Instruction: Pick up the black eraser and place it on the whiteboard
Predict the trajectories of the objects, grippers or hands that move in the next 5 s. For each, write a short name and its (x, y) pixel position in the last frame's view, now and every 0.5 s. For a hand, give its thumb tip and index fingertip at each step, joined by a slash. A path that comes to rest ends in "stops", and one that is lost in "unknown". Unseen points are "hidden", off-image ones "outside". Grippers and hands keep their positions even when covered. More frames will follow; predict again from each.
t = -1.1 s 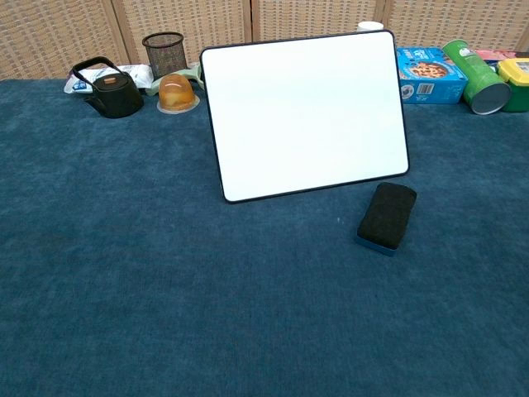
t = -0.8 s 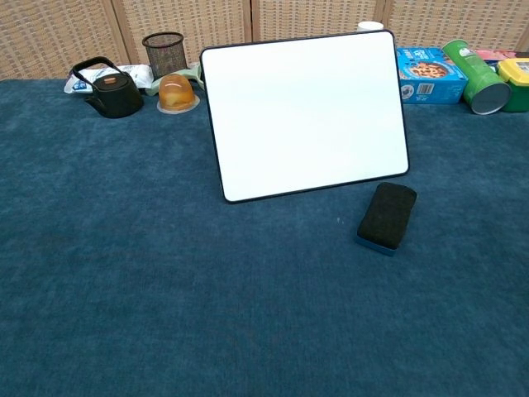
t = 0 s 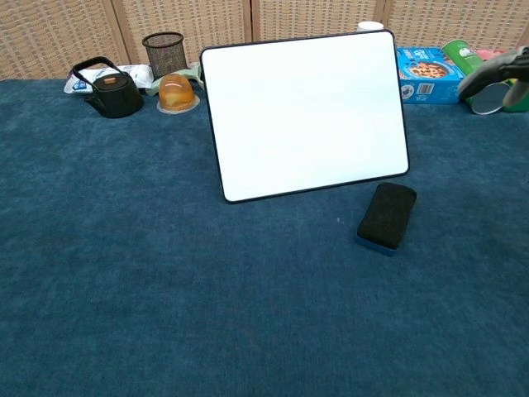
black eraser with blue base: (386, 218) (386, 218) (386, 218) (389, 219) (402, 222) (405, 218) (395, 166) (384, 118) (374, 86) (368, 65) (354, 66)
silver five-fingered robot hand: (527, 161)/(460, 98) (450, 214)/(367, 160) (424, 227)/(344, 190) (421, 233)/(350, 207) (424, 234)/(370, 215) (422, 232)/(387, 211) (408, 182)/(387, 149) (386, 133)/(381, 97) (365, 99)/(376, 65) (356, 77)/(372, 45) (343, 80)/(355, 46)

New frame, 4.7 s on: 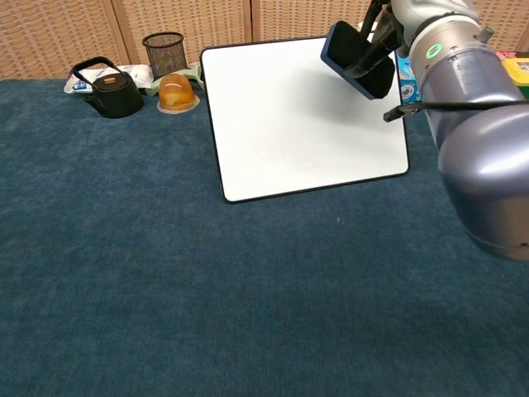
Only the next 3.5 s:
black eraser with blue base: (358, 60) (352, 69) (345, 84) (338, 87) (333, 97) (338, 122) stops
silver five-fingered robot hand: (346, 74)/(361, 40) (341, 84)/(351, 50) (334, 100)/(342, 65) (328, 104)/(332, 43) (323, 108)/(324, 26) (321, 108)/(324, 24) (350, 83)/(361, 4) (468, 100)/(442, 11)

